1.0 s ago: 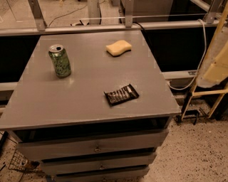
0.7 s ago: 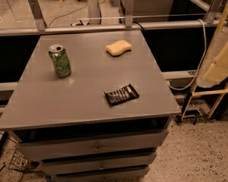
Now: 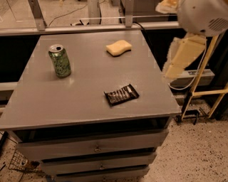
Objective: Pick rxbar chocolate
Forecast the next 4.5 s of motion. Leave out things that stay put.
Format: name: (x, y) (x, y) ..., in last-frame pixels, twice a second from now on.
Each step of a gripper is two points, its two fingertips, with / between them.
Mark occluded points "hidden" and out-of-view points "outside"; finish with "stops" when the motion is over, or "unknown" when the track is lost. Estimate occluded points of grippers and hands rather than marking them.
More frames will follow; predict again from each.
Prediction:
black rxbar chocolate bar: (121, 95) (121, 95) (121, 95) (121, 95) (121, 95) (121, 95) (121, 95) (120, 92) (118, 90) (121, 83)
robot gripper with yellow fingers: (166, 81)/(157, 9) (150, 86)/(136, 29) (140, 92)/(125, 43) (135, 98)/(118, 55) (129, 106)/(112, 66) (127, 107)/(110, 70) (124, 106)/(110, 75) (120, 101)/(111, 79) (116, 96)/(112, 83) (118, 90)/(114, 77)

